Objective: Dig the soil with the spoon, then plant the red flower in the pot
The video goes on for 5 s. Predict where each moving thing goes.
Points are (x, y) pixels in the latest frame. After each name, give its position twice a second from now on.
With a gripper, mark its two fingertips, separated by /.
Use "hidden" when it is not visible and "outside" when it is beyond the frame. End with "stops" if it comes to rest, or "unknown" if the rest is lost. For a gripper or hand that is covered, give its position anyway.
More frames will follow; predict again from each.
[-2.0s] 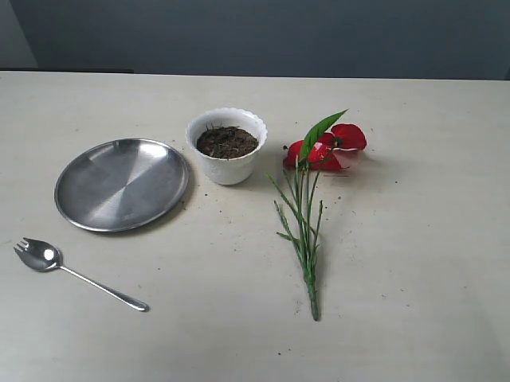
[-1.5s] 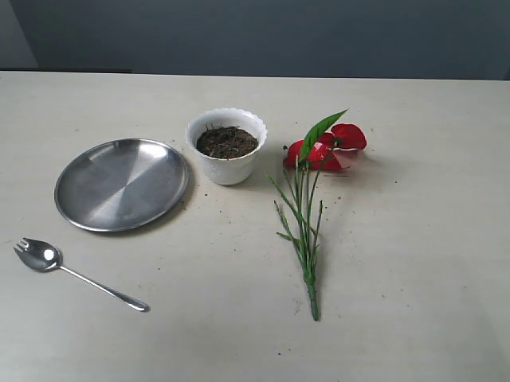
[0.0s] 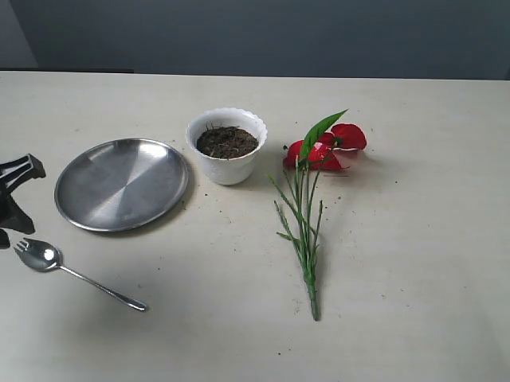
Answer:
black robot gripper: (33, 232)/(9, 246) (47, 214)/(25, 231) (55, 201)/(34, 219) (55, 201)/(33, 220) (57, 209)/(37, 231) (60, 218)/(41, 241) (73, 230)/(58, 254) (88, 249)/(76, 274) (82, 261)/(69, 285) (91, 259)/(78, 284) (91, 264)/(78, 289)

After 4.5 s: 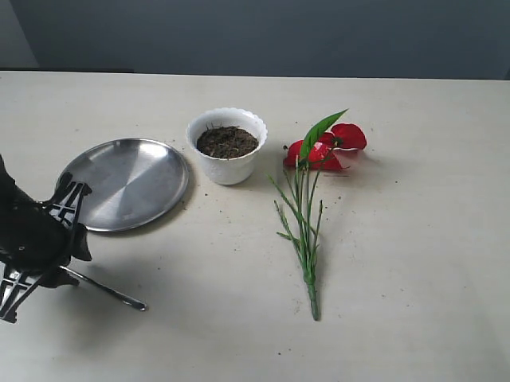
metal spork-style spoon: (76, 274) (76, 274) (76, 274) (76, 274) (76, 274) (76, 274) (76, 274) (77, 274) (75, 270) (69, 258) (44, 205)
black robot gripper: (91, 259)/(78, 284) (91, 264)/(78, 289) (88, 265)/(76, 287) (85, 266)/(73, 286) (86, 266)/(73, 286) (91, 265)/(80, 283) (91, 268)/(82, 283) (88, 273)/(83, 282) (85, 271)/(82, 275) (79, 259)/(76, 263) (53, 204)/(50, 210)

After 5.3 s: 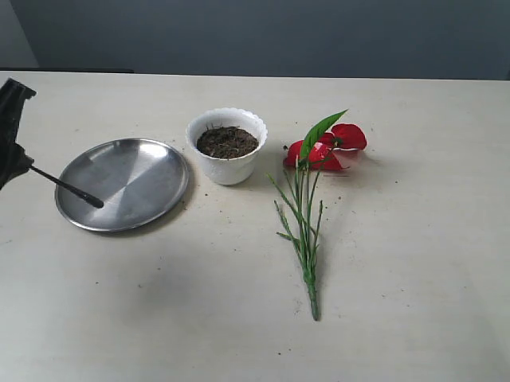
metal spork-style spoon: (25, 164) (28, 148) (30, 134) (32, 126) (37, 124) (46, 99) (57, 68) (50, 49) (41, 34) (15, 17) hidden
black robot gripper: (33, 162)/(29, 169) (37, 146)/(33, 152) (39, 131)/(35, 138) (41, 123)/(37, 131) (46, 122)/(43, 130) (54, 97)/(53, 104) (64, 65)/(64, 72) (57, 45)/(58, 52) (46, 30)/(49, 37) (19, 13)/(23, 19) outside

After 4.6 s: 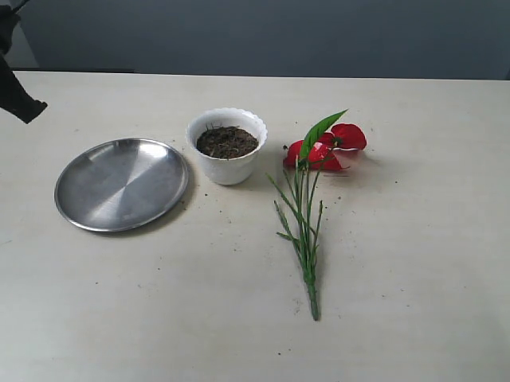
metal spork-style spoon: (10, 14) hidden hidden hidden hidden hidden hidden hidden hidden hidden (121, 29)
black robot gripper: (13, 9)/(18, 15) outside outside outside outside outside outside outside outside outside (120, 11)/(128, 12)

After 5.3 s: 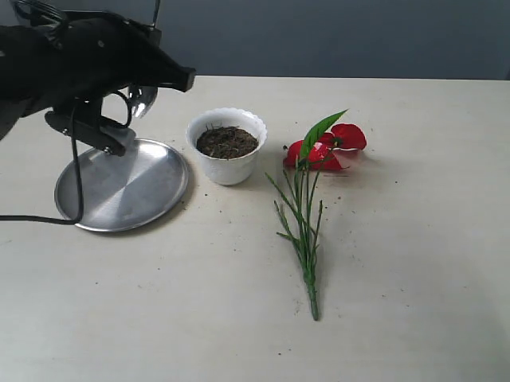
metal spork-style spoon: (151, 45) (198, 56) (227, 61) (231, 64) (227, 65) (230, 71) (236, 78) (229, 78) (233, 77) (230, 81) (226, 85)
black robot gripper: (149, 30)/(158, 32) (195, 41)/(202, 42) (224, 49)/(231, 50) (227, 57)/(234, 58) (223, 59)/(230, 60) (227, 65)/(234, 66) (232, 73)/(240, 73) (226, 73)/(233, 73) (230, 71)/(237, 71) (227, 75)/(234, 75) (222, 80)/(229, 80)

